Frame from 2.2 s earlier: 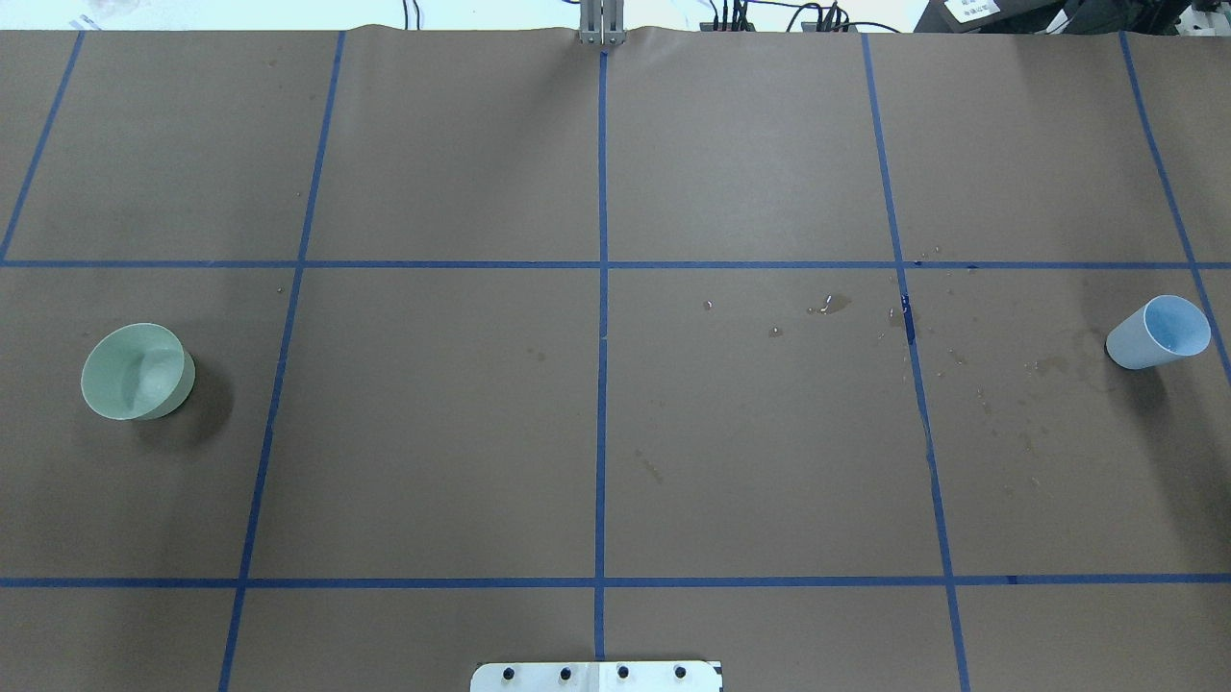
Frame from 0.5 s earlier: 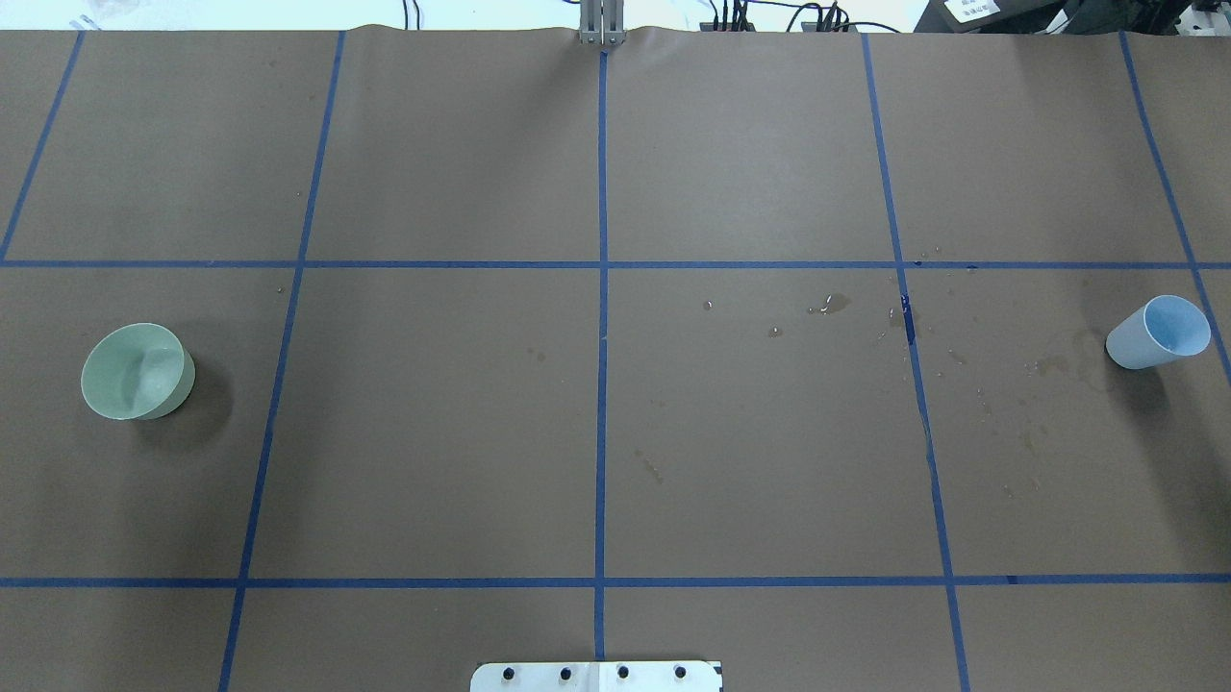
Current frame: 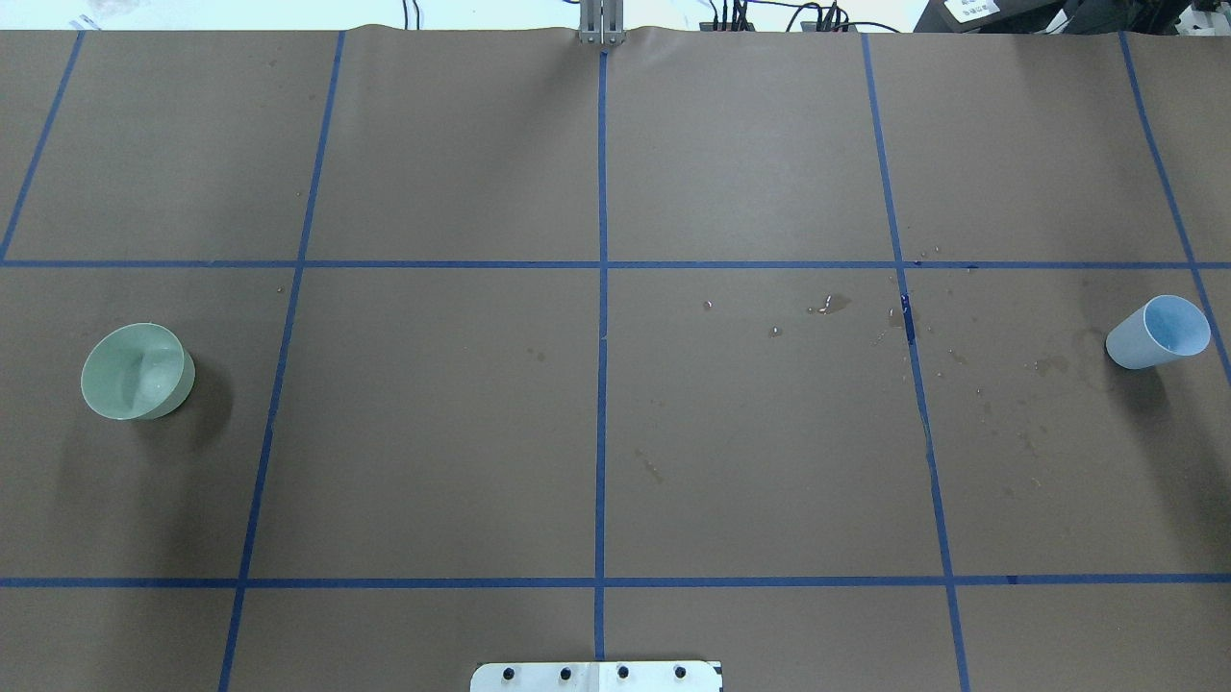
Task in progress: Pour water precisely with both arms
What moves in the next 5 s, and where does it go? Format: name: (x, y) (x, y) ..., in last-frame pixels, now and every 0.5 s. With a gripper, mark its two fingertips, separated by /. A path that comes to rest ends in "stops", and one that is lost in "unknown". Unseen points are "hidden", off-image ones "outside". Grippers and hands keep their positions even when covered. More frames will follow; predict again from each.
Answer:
pale green bowl: (138, 371) (138, 371) (138, 371) (138, 371) (138, 371) (139, 371) (146, 370) (170, 359) (249, 321) (420, 299) (561, 286)
robot's left gripper: outside outside/(57, 361) (27, 366)/(96, 363) (45, 360)/(113, 357) (59, 365)/(118, 363) (81, 371)/(119, 370) (104, 372)/(110, 372) (119, 371)/(120, 371) (198, 322)/(199, 322) (368, 298)/(369, 297) (528, 306)/(529, 305)

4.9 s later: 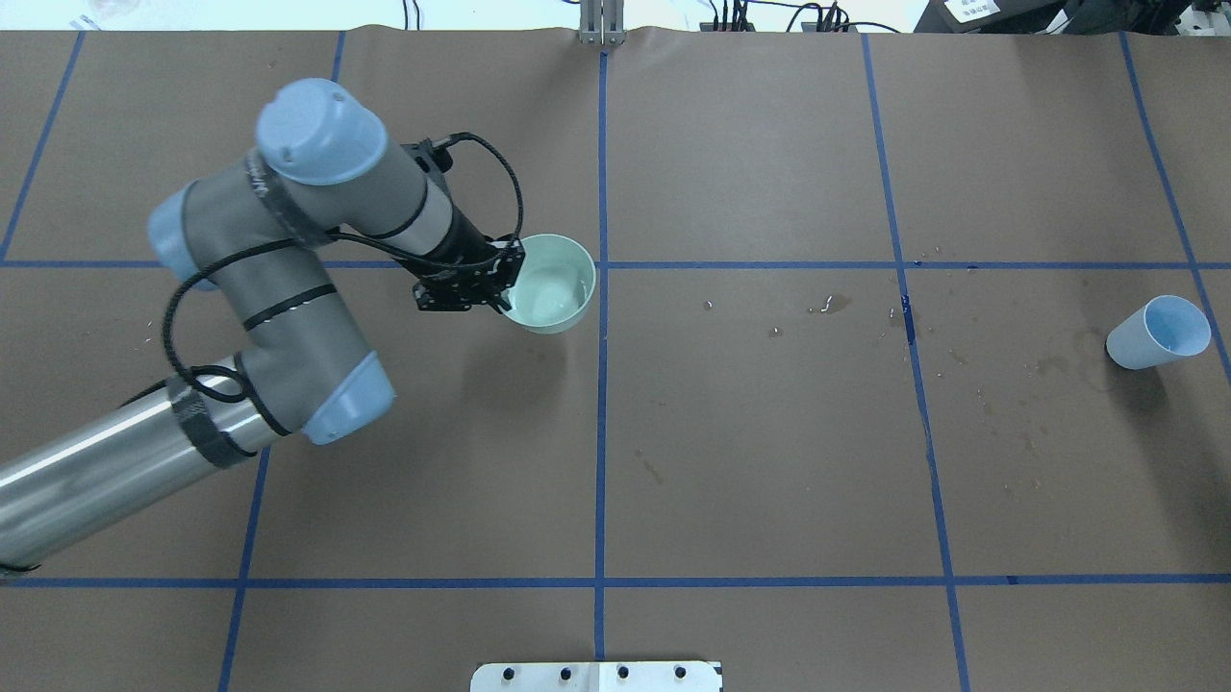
pale green bowl: (546, 283) (605, 297) stops
robot's left gripper: (498, 304)/(499, 303) (564, 315)/(565, 315) (564, 320)/(566, 319) (546, 321)/(587, 301) (500, 303)/(565, 271) (460, 308)/(525, 274) (446, 312)/(512, 277) (441, 314)/(507, 280) (432, 319)/(498, 284) (423, 323)/(490, 289) (422, 323)/(488, 289)
robot's right gripper: outside outside outside outside outside (1205, 318)/outside (1153, 354)/outside (1171, 346)/outside (1139, 359)/(1228, 391) (1127, 343)/(1212, 374) (1111, 331)/(1193, 361)

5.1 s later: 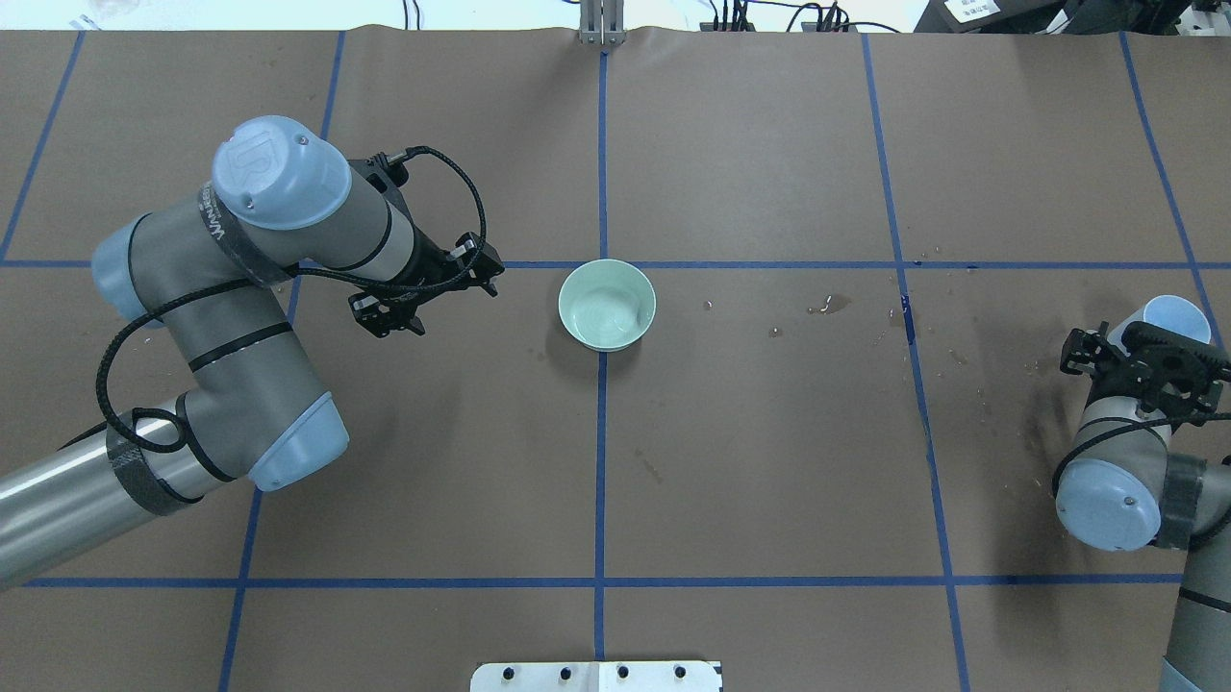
light blue cup: (1158, 333) (1160, 331) (1161, 330) (1161, 329) (1164, 329) (1166, 329) (1166, 329) (1166, 329) (1168, 329) (1173, 323) (1182, 299)
robot's right gripper: (1107, 329)/(1187, 359) (1108, 329)/(1186, 360) (1117, 333)/(1193, 366) (1120, 334)/(1194, 368) (1121, 337)/(1196, 370) (1112, 335)/(1187, 368) (1113, 325)/(1187, 357) (1125, 318)/(1200, 351) (1130, 313)/(1205, 347) (1138, 313)/(1199, 341) (1150, 292)/(1208, 318)

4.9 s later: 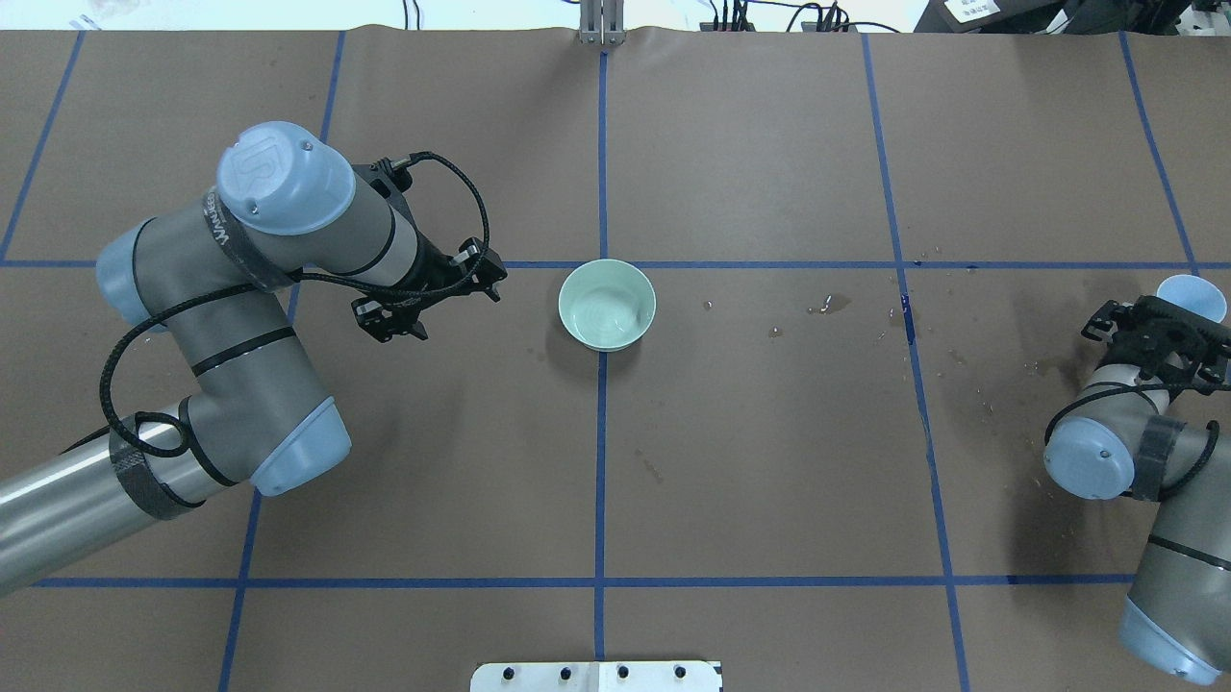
light blue cup: (1175, 311) (1178, 257) (1156, 192) (1069, 167) (931, 173) (830, 232) (751, 283) (719, 310) (705, 304) (693, 296) (673, 300)
robot's left gripper: (425, 329)/(491, 295) (425, 328)/(491, 294) (397, 308)/(466, 276) (311, 289)/(390, 270) (261, 283)/(342, 269) (254, 282)/(336, 268) (245, 279)/(326, 265) (240, 281)/(322, 266) (234, 285)/(315, 270) stops
robot's right gripper: (1145, 302)/(1202, 327) (1167, 248)/outside (1139, 183)/(1211, 194) (1053, 161)/(1126, 162) (890, 189)/(956, 185) (760, 250)/(821, 242) (707, 309)/(766, 294) (680, 336)/(735, 314) (670, 320)/(722, 296) (661, 320)/(710, 295) (643, 323)/(691, 295)

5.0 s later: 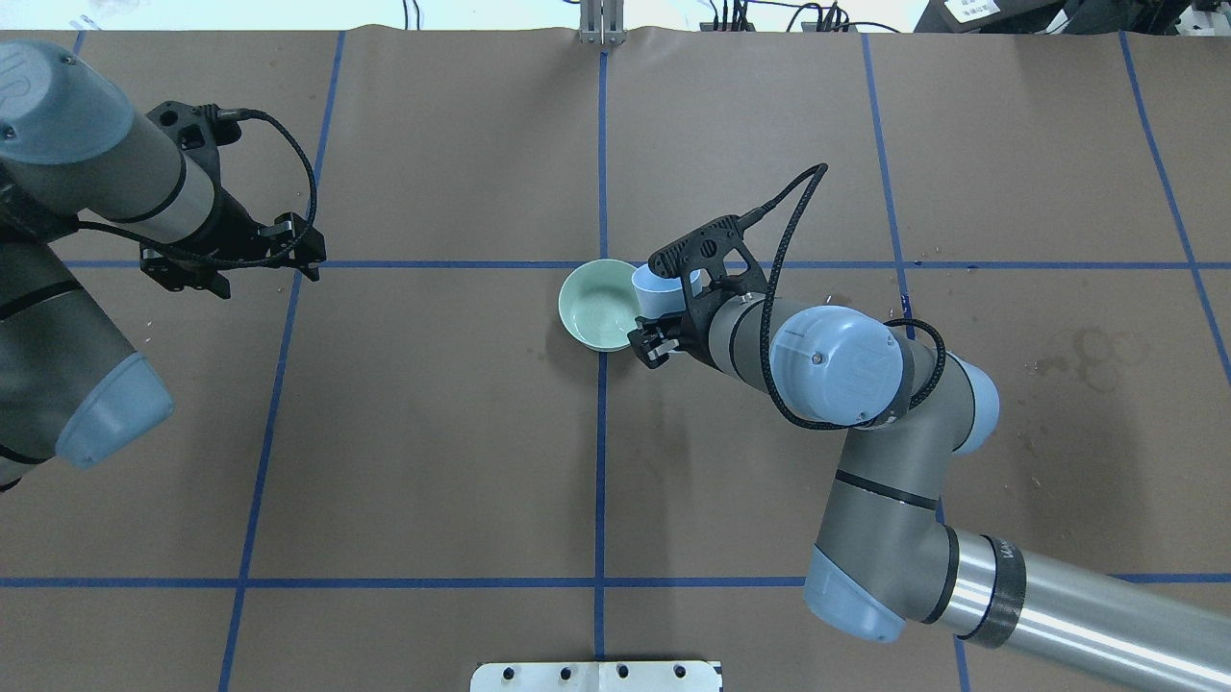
light blue cup: (673, 300) (668, 307) (652, 316) (648, 319) (646, 319) (649, 321) (657, 326) (654, 330) (644, 332) stops
robot's left gripper: (230, 288)/(311, 273) (229, 289)/(310, 273) (224, 291)/(305, 276) (220, 293)/(301, 278) (215, 297)/(297, 281) (213, 299)/(295, 284) (213, 299)/(295, 284) (210, 301)/(293, 285) (210, 301)/(292, 285) stops
robot's right gripper: (643, 323)/(691, 295) (643, 331)/(690, 302) (623, 341)/(669, 312) (626, 342)/(670, 312) (622, 342)/(667, 311) (631, 348)/(674, 316) (644, 357)/(685, 323) (639, 360)/(681, 326) (630, 361)/(672, 326) stops

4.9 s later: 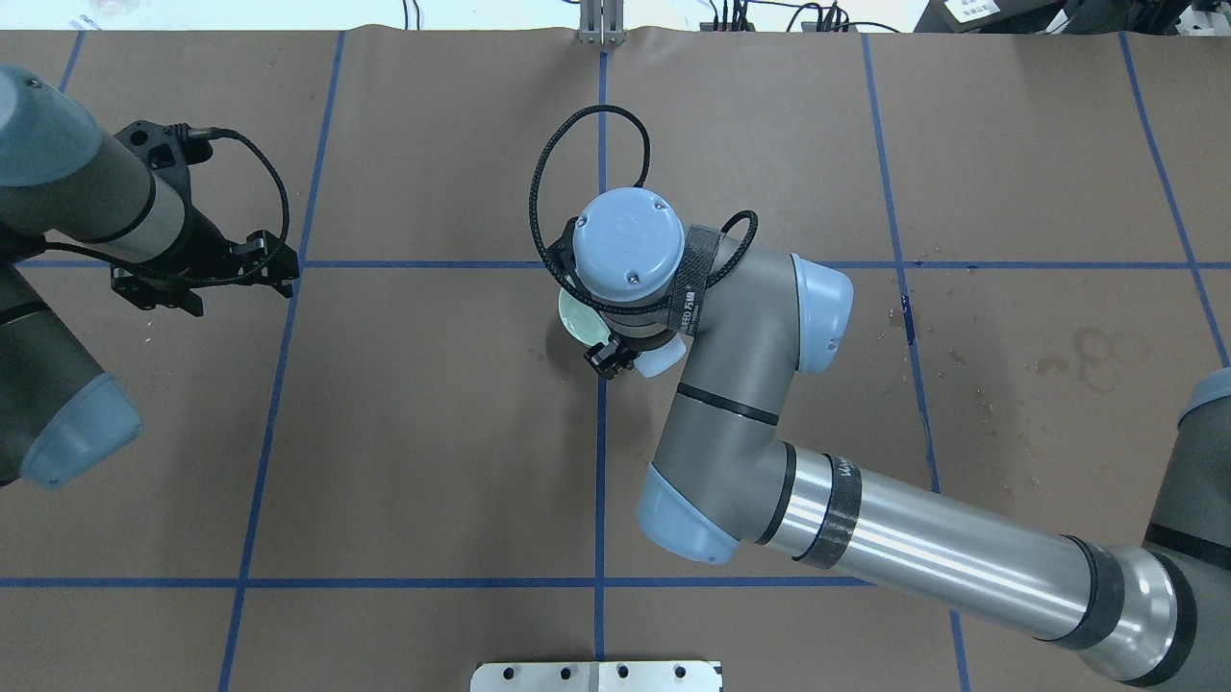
light blue cup: (640, 333) (641, 326) (656, 310) (767, 279) (916, 259) (1104, 250) (1190, 252) (1180, 270) (1158, 292) (1136, 313) (1101, 321)
robot's right gripper: (628, 361)/(670, 325) (625, 356)/(667, 321) (622, 330)/(667, 298) (689, 302)/(737, 276) (875, 286)/(929, 267) (1079, 265)/(1141, 259) (1152, 253)/(1214, 263) (1121, 275)/(1181, 286) (1101, 298)/(1162, 308) (1087, 314)/(1149, 325) (1043, 313)/(1100, 325)

